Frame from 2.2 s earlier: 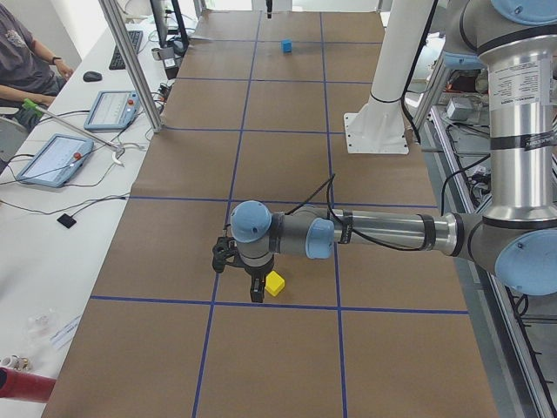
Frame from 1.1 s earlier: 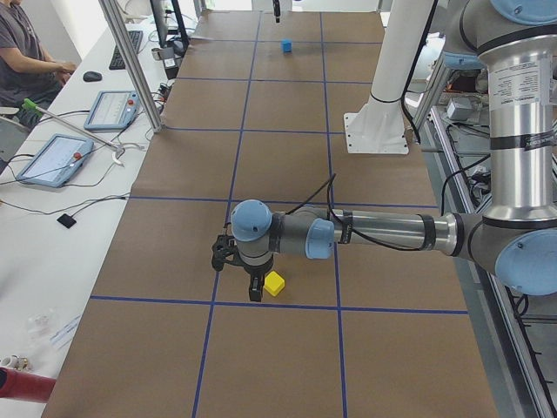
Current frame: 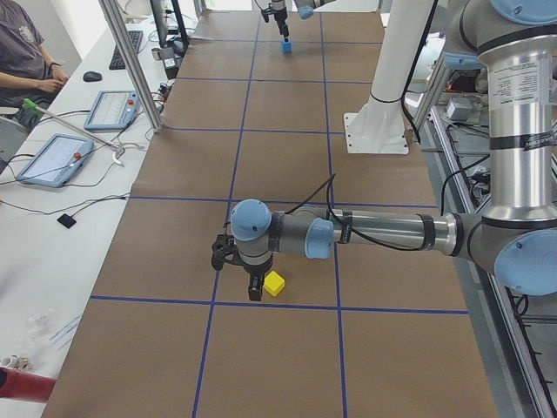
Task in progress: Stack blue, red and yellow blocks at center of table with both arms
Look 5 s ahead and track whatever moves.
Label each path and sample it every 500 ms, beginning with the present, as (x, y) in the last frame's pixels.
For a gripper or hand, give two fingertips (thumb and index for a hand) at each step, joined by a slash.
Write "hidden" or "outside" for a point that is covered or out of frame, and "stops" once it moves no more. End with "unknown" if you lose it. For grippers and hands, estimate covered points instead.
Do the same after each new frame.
blue block: (286, 46) (286, 46) (284, 46) (280, 45) (276, 44) (275, 70) (274, 99) (273, 126) stops
hand on the left: (60, 82)/(64, 86) (58, 78)/(62, 82) (57, 75)/(62, 80) (58, 73)/(62, 78) (58, 70)/(63, 76) (59, 71)/(64, 77) (60, 73)/(65, 79) (61, 74)/(66, 80) (60, 70)/(64, 75) stops
hand on the right: (63, 80)/(68, 82) (60, 78)/(65, 82) (59, 75)/(63, 80) (58, 71)/(63, 75) (57, 68)/(62, 70) (57, 68)/(62, 71) (58, 69)/(63, 73) (58, 70)/(63, 75) (57, 68)/(63, 72) (57, 75)/(61, 80) (58, 81)/(60, 87)
robot's right gripper: (287, 44)/(283, 37) (288, 48)/(284, 41) (289, 51)/(284, 44) (288, 52)/(285, 47) (281, 50)/(279, 46) (269, 67)/(268, 62) (273, 107)/(275, 101) (272, 131)/(274, 125) stops

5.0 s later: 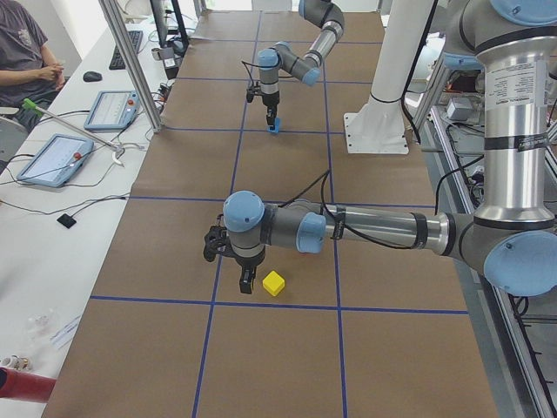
hand on the right: (57, 82)/(59, 88) (61, 77)/(65, 81) (64, 72)/(70, 74) stops
robot's left gripper: (249, 287)/(256, 258) (249, 287)/(256, 258) (249, 287)/(256, 258) (249, 287)/(256, 258) (249, 287)/(255, 257) (249, 284)/(253, 256) (249, 290)/(255, 263) (261, 271)/(261, 246) (286, 255)/(282, 232) (301, 251)/(297, 229) (304, 250)/(301, 229)
robot's right gripper: (273, 131)/(275, 125) (274, 132)/(276, 126) (275, 133)/(276, 126) (275, 133)/(277, 126) (275, 133)/(276, 126) (273, 124)/(275, 114) (268, 91)/(272, 84) (272, 73)/(274, 66) (275, 70)/(277, 63) stops

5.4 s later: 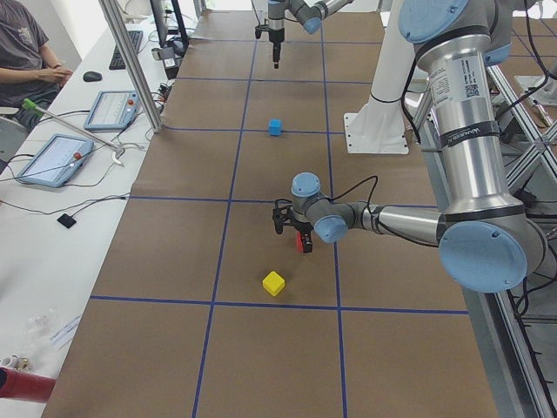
red block: (305, 241) (299, 215) (293, 188) (278, 144) (269, 118) stops
robot's left gripper: (305, 252)/(302, 231) (305, 245)/(303, 232) (295, 196)/(293, 185) (277, 142)/(277, 133) (269, 124)/(269, 117) (269, 122)/(270, 114) (271, 123)/(272, 116) stops
robot's right gripper: (277, 71)/(278, 63) (277, 70)/(278, 63) (274, 64)/(275, 56) (274, 55)/(273, 47) stops

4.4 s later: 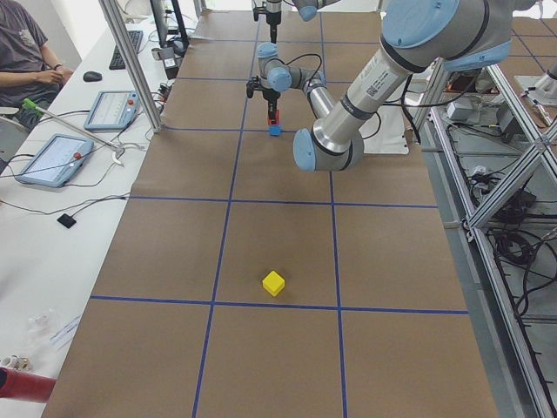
robot's left gripper: (274, 125)/(275, 117) (274, 125)/(275, 118) (274, 125)/(275, 118) (274, 124)/(275, 117) (274, 125)/(275, 117) (273, 125)/(274, 117) (273, 125)/(274, 117) (273, 125)/(274, 115) (275, 123)/(277, 110) (279, 136)/(282, 121) (255, 199)/(265, 182)

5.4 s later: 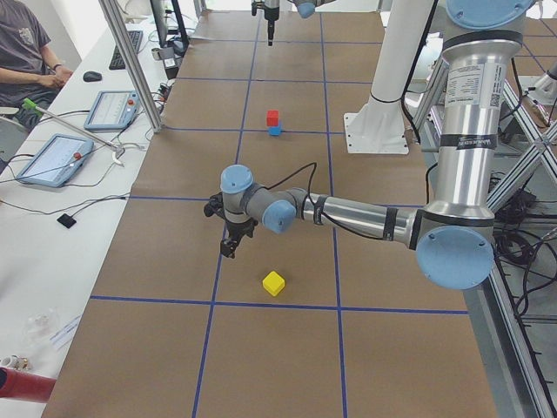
yellow block: (273, 283) (273, 283) (273, 283) (273, 283) (273, 283) (273, 283) (273, 276) (272, 243) (271, 202) (271, 143) (271, 106)
robot's left gripper: (233, 255)/(250, 237) (242, 278)/(261, 259) (255, 287)/(274, 268) (260, 289)/(279, 270) (264, 291)/(282, 272) (267, 292)/(285, 274) (267, 293)/(284, 275) (268, 276)/(277, 265) (269, 200)/(275, 189) (276, 132)/(279, 123) (267, 110)/(270, 102)

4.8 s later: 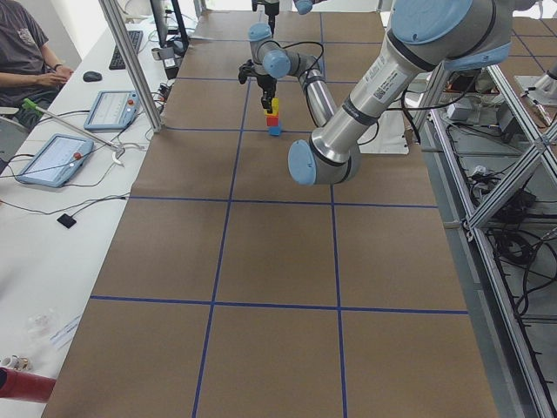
hand on the right: (64, 74)/(71, 77) (60, 75)/(65, 80) (56, 76)/(59, 82) (55, 78)/(57, 85) (56, 75)/(61, 81) (57, 75)/(61, 80) (57, 75)/(61, 81) (57, 76)/(61, 81) (59, 75)/(64, 79) stops

